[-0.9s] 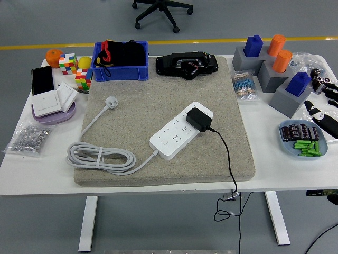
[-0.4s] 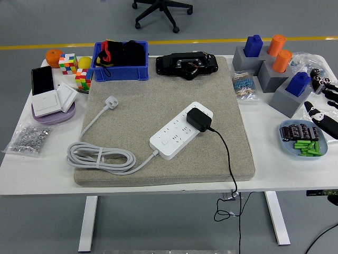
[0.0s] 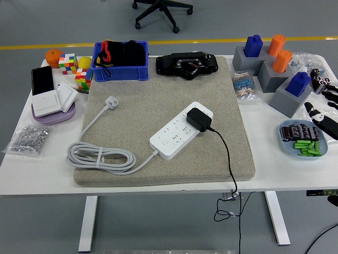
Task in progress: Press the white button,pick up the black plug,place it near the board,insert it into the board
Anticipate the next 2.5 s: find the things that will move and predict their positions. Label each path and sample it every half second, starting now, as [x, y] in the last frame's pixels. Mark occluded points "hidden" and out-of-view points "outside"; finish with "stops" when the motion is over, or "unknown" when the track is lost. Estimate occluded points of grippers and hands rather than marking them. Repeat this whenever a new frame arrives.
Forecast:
robot's right hand: [314, 98] [317, 98] [317, 98] [320, 99] [319, 98] [323, 100]

